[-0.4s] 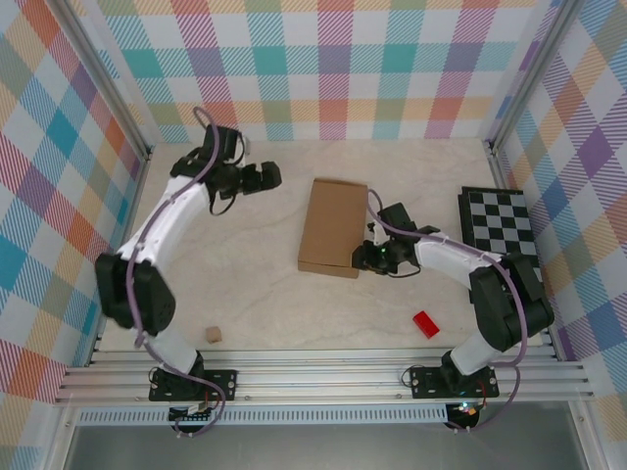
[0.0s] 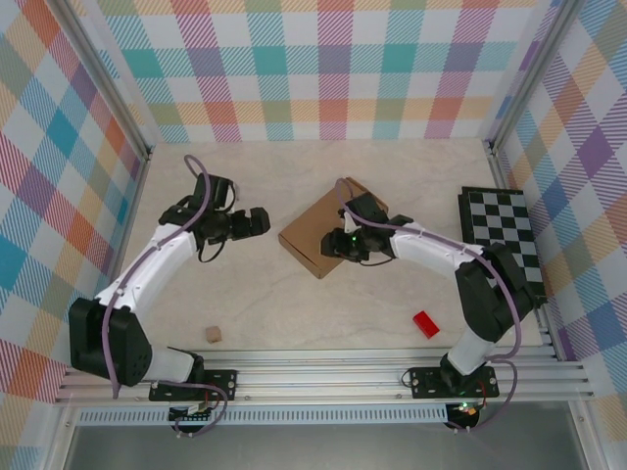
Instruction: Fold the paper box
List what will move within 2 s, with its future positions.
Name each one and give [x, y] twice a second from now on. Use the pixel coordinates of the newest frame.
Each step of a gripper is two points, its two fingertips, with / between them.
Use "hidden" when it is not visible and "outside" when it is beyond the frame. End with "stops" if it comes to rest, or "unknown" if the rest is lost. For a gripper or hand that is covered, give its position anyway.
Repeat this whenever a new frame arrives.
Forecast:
robot's left gripper: [231, 231]/[264, 224] [220, 226]/[254, 218] [195, 255]/[230, 249] [193, 232]/[226, 229] [201, 239]/[233, 237]
robot's right gripper: [323, 251]/[335, 254] [323, 243]/[336, 245] [389, 231]/[423, 227] [420, 235]/[454, 237] [414, 228]/[446, 227]

